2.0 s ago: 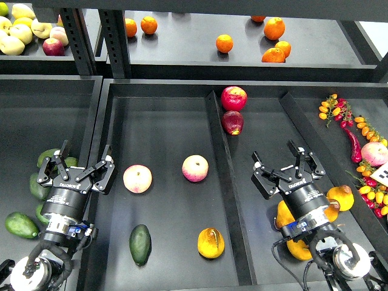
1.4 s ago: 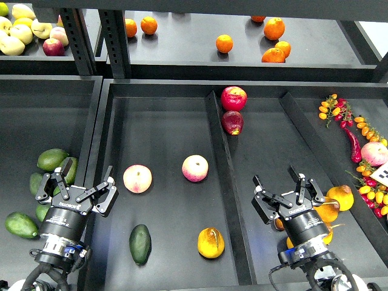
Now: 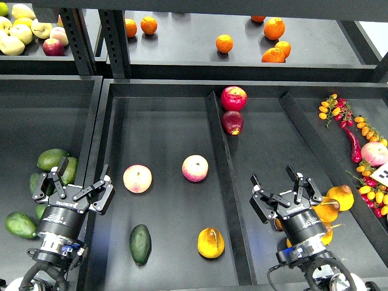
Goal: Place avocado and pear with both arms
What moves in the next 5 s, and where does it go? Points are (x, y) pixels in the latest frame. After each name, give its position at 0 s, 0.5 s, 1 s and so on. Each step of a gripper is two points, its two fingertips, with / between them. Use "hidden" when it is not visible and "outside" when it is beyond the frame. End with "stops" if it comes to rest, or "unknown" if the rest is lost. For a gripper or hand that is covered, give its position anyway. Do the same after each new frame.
robot's left gripper: (75, 159)/(113, 168) (76, 160)/(113, 169) (76, 161)/(114, 170) (76, 161)/(114, 170) (77, 161)/(114, 170) (108, 157)/(139, 184) (145, 165)/(150, 203) (162, 183)/(147, 216) (165, 212)/(136, 231) (162, 228)/(130, 236) (159, 230)/(126, 235)
robot's right gripper: (285, 172)/(254, 179) (285, 171)/(254, 178) (285, 171)/(254, 178) (285, 171)/(254, 179) (285, 171)/(254, 179) (284, 167)/(253, 174) (279, 152)/(248, 159) (274, 137)/(244, 142) (270, 122)/(241, 127) (270, 113)/(240, 118) (274, 108)/(244, 112)

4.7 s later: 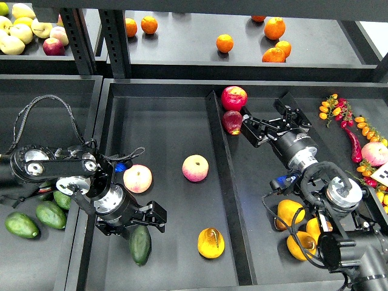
dark green avocado: (140, 244) (140, 244) (140, 244) (140, 244) (140, 244) (140, 246) (143, 235) (146, 223) (93, 188) (35, 180) (36, 200)
robot's left gripper: (158, 233)/(125, 239) (161, 232)/(128, 236) (149, 234)/(116, 236) (148, 237)/(116, 239) (149, 246)/(117, 248) (145, 249)/(125, 250) (147, 250)/(137, 251) (148, 233)/(141, 234) (107, 182)/(99, 185) (32, 183)/(24, 188) (41, 206)/(30, 212)
robot's right gripper: (271, 110)/(241, 115) (274, 108)/(244, 112) (277, 106)/(247, 110) (277, 105)/(247, 109) stops

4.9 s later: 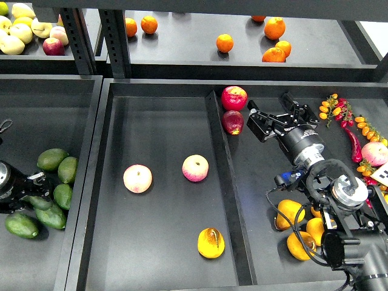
dark green avocado: (36, 200) (32, 201) (27, 203) stops
robot's left gripper: (38, 204)/(28, 210) (47, 214)/(31, 224) (50, 205)/(20, 223) (56, 197)/(25, 216) (109, 141)/(85, 164) (146, 118)/(133, 151) (165, 111)/(178, 151) (144, 119)/(170, 154) (143, 121)/(169, 155) (143, 122)/(169, 156) (146, 125)/(171, 160)
robot's right gripper: (280, 104)/(249, 108) (280, 105)/(250, 109) (280, 106)/(250, 109) (280, 106)/(250, 110) (269, 107)/(240, 113) (273, 113)/(244, 126) (277, 138)/(254, 167) (282, 198)/(273, 233) (269, 218)/(266, 253) (241, 219)/(240, 253) (224, 223)/(221, 256)

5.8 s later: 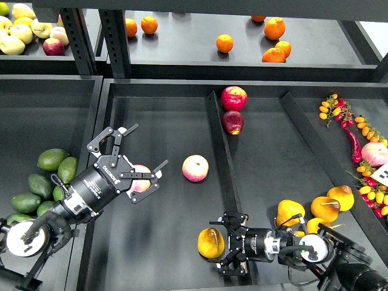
yellow pear: (211, 243) (211, 241) (212, 238) (209, 229) (216, 210) (243, 189) (265, 212) (265, 230) (263, 235) stops
robot's left gripper: (145, 131)/(171, 165) (145, 132)/(170, 166) (145, 134)/(170, 168) (144, 135)/(169, 169) (144, 137)/(169, 170) (141, 145)/(167, 179) (141, 147)/(166, 180) (141, 147)/(166, 180) (141, 147)/(166, 180) (142, 147)/(166, 180) (131, 141)/(158, 172)
robot's right gripper: (216, 224)/(212, 256) (211, 228)/(208, 249) (211, 225)/(208, 237) (209, 220)/(206, 229) (209, 199)/(206, 207) (257, 173)/(252, 181) (272, 201)/(267, 208) (267, 220)/(261, 230) (270, 216)/(257, 238) (274, 171)/(257, 195) (257, 115)/(232, 135)

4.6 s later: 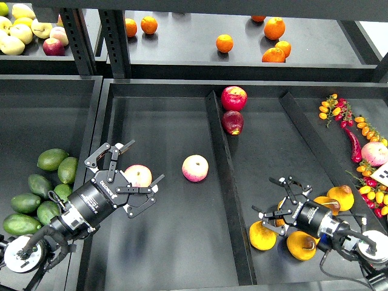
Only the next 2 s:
robot's left gripper: (142, 147)/(166, 180) (129, 139)/(156, 171) (99, 138)/(130, 165) (91, 159)/(123, 183) (88, 161)/(119, 185)
robot's right gripper: (276, 152)/(257, 176) (252, 105)/(225, 125) (259, 123)/(231, 136) (242, 137)/(214, 155) (241, 148)/(213, 166)

